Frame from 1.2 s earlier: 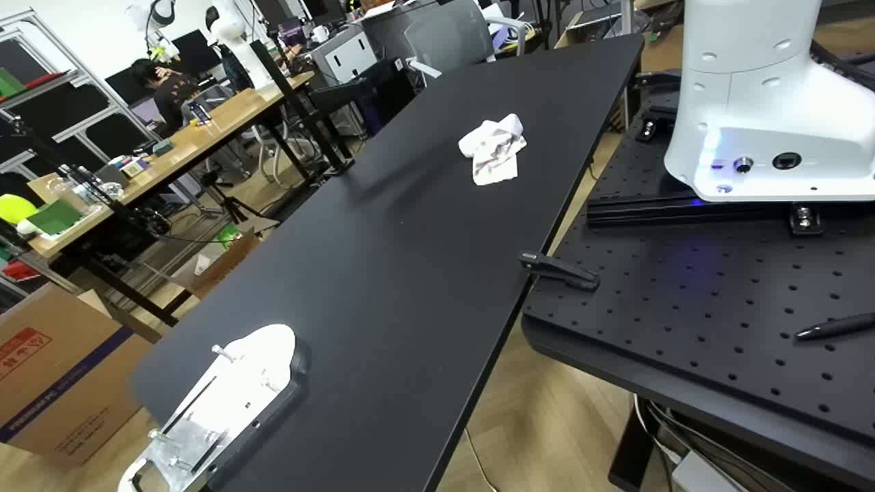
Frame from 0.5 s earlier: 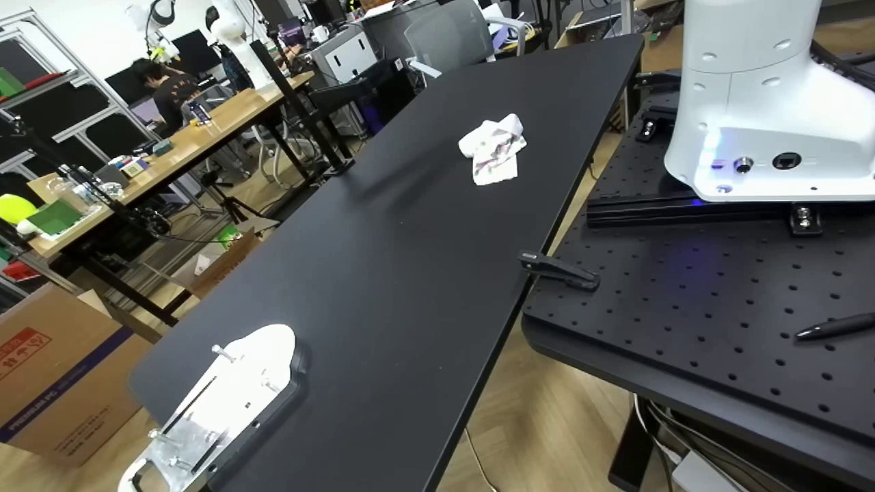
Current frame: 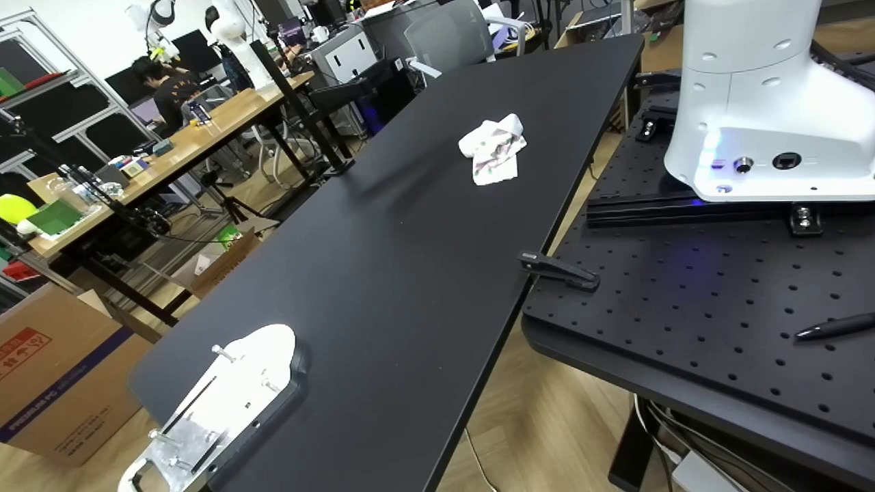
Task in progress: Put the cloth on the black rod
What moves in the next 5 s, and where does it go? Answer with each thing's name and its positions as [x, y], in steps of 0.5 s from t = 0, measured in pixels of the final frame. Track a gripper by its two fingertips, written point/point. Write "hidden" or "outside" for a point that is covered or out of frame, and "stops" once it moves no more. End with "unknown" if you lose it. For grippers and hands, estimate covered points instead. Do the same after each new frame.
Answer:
white patterned cloth: [494, 149] [494, 149] [494, 149] [494, 149] [494, 149] [494, 149] [494, 149] [494, 149] [494, 149] [494, 149] [495, 127]
robot gripper: outside outside outside [397, 30]/[429, 2] [420, 44]/[451, 15] [460, 78]/[488, 51] [467, 103]/[489, 75] [469, 118]/[490, 91] [487, 135]/[507, 109] [499, 145]/[508, 133] [500, 118]/[505, 113]

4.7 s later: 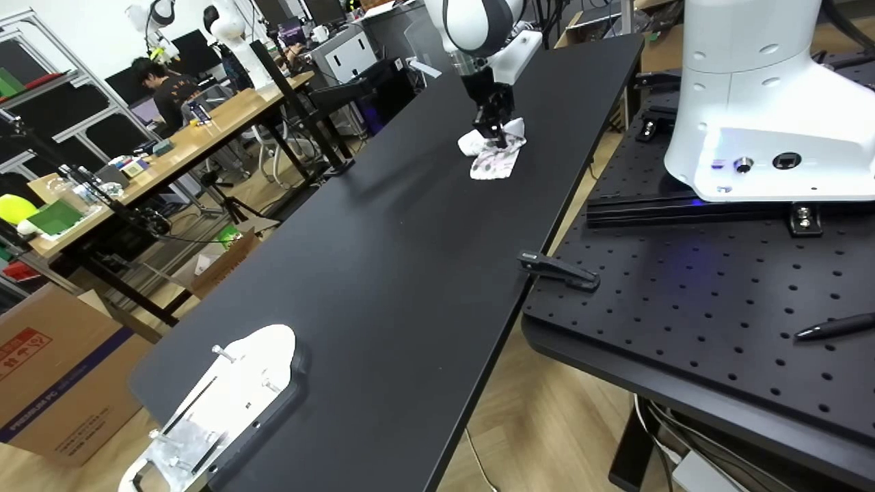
white patterned cloth: [494, 149] [495, 116] [497, 84] [452, 27] [405, 24] [394, 30] [377, 40] [360, 52] [344, 65] [339, 83] [347, 89]
robot gripper: [502, 146]/[506, 141] [500, 105]/[504, 100] [498, 63]/[502, 59] outside outside [392, 4]/[396, 0] [372, 15]/[376, 11] [356, 30]/[360, 26] [340, 45]/[345, 41] [338, 64]/[342, 60] [356, 72]/[360, 68]

